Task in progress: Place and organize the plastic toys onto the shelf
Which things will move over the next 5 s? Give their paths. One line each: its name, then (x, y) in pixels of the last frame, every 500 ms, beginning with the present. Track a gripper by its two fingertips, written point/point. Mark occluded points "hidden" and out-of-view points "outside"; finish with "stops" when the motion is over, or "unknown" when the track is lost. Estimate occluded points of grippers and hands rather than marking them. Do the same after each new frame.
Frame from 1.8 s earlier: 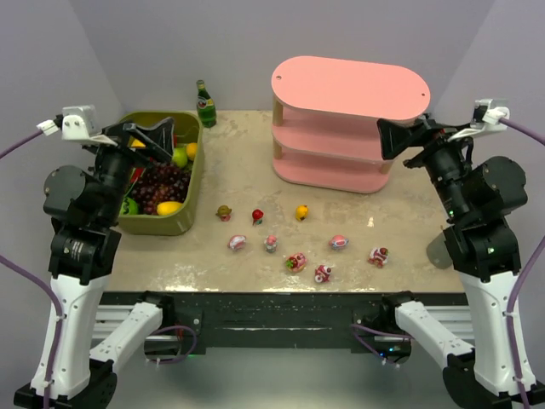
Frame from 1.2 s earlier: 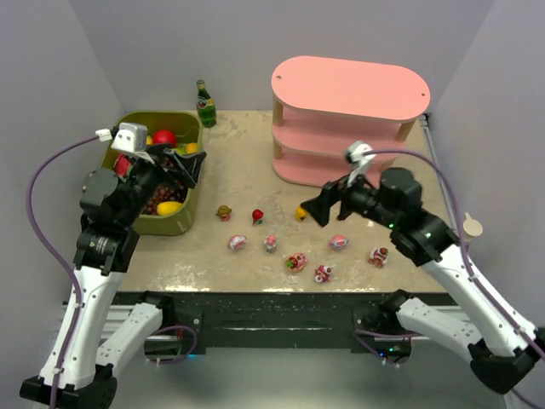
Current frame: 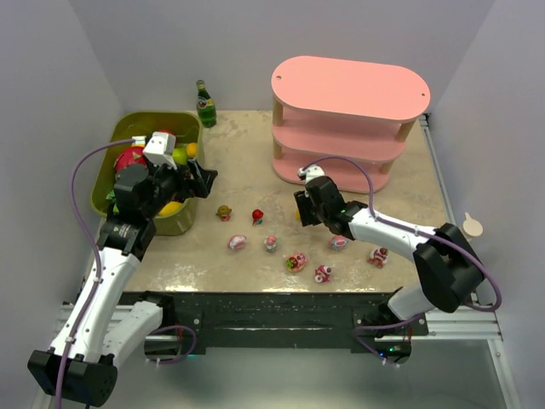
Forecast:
robot's right gripper: (301, 215)/(314, 210) (310, 220)/(315, 219) (307, 222)/(308, 222) (299, 218)/(299, 218) (295, 224)/(308, 224) (290, 211)/(312, 207) (286, 209)/(303, 202) (287, 215)/(299, 209) (285, 215)/(304, 206) (285, 212)/(301, 202) (286, 216)/(297, 208)

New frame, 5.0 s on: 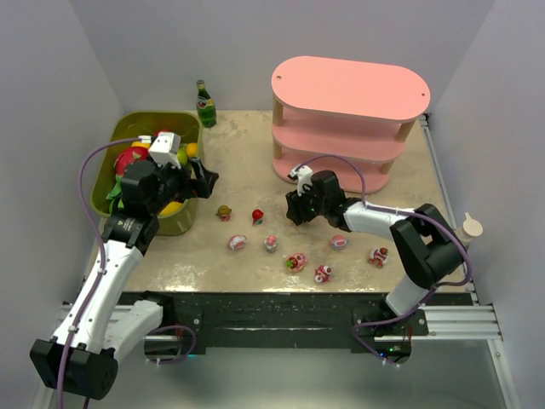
yellow-haired doll figurine: hidden (295, 215) hidden hidden hidden hidden hidden hidden hidden (399, 97) (399, 97)
robot's right gripper: (287, 216)/(296, 209) (292, 209)/(300, 205) (316, 163)/(327, 163) (368, 115)/(382, 118) (385, 106)/(398, 110) (398, 100)/(410, 104) (398, 95)/(411, 100) (396, 90)/(411, 95) (390, 90)/(412, 98) (386, 89)/(417, 100) (389, 89)/(426, 97)

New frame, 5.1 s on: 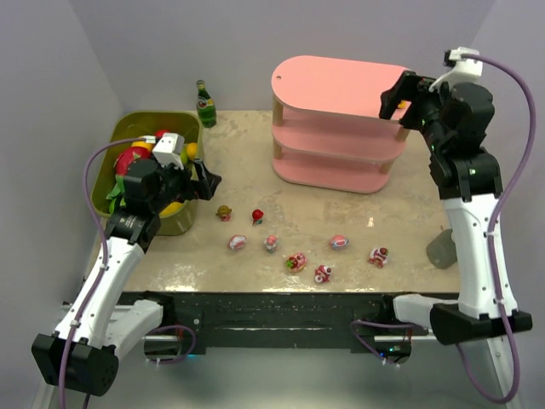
robot's right gripper: (384, 93)/(421, 99) (287, 171)/(308, 148) (266, 212)/(280, 195) (253, 222)/(265, 204) (252, 219)/(262, 205) (251, 220)/(261, 207) (252, 217)/(258, 210) (256, 206)/(265, 200) (275, 157)/(287, 154) (329, 105)/(344, 104) (343, 97)/(357, 96)

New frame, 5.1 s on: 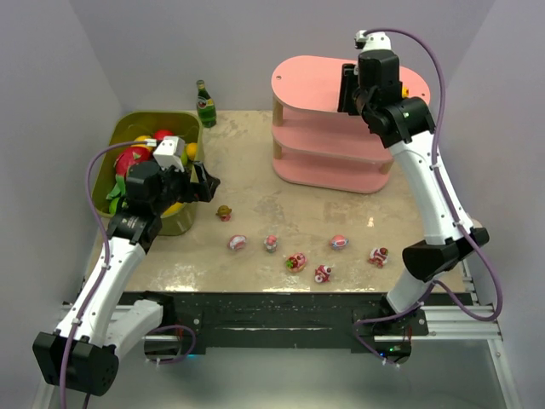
robot's left gripper: (190, 177)/(218, 180) (191, 177)/(218, 180) (191, 177)/(218, 180) (191, 177)/(218, 180) (191, 177)/(218, 180) (189, 176)/(217, 179) (180, 174)/(210, 175) (161, 171)/(193, 168) stops
robot's right gripper: (345, 97)/(359, 96) (352, 91)/(366, 91) (349, 88)/(363, 88) (344, 87)/(363, 87) (340, 87)/(368, 87) (340, 86)/(372, 77) (249, 194)/(263, 170) (227, 214)/(246, 197) (216, 213)/(237, 205) (214, 209)/(230, 202) (218, 213)/(231, 208)

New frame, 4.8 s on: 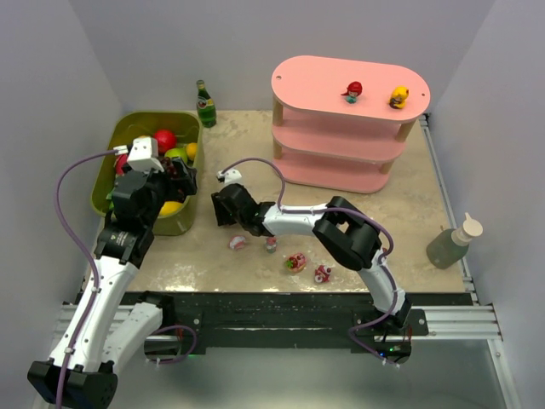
robot's right gripper: (217, 214)/(231, 209) (219, 212)/(231, 208) (221, 206)/(234, 201) (244, 154)/(260, 151) (278, 104)/(295, 102) (297, 86)/(315, 85) (297, 85)/(314, 85) (297, 83)/(314, 82) (295, 83)/(316, 82) (290, 86)/(319, 85) (299, 80)/(333, 79)

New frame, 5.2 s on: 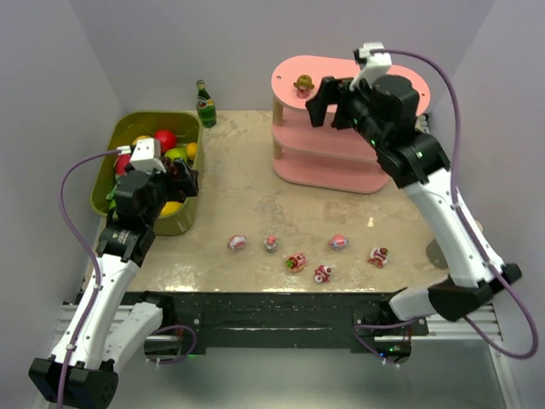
robot's left gripper: (165, 174)/(196, 171) (184, 189)/(211, 188) (196, 196)/(221, 197) (181, 194)/(209, 193) (159, 197)/(189, 192) (161, 198)/(191, 194) stops
robot's right gripper: (309, 102)/(341, 97) (311, 203)/(337, 195) (266, 255)/(281, 237) (227, 249)/(248, 229) (225, 247)/(247, 230) (225, 247)/(247, 233) (226, 244)/(241, 235) (230, 234)/(247, 226) (261, 172)/(281, 170) (272, 137)/(292, 136) (279, 139)/(299, 139)

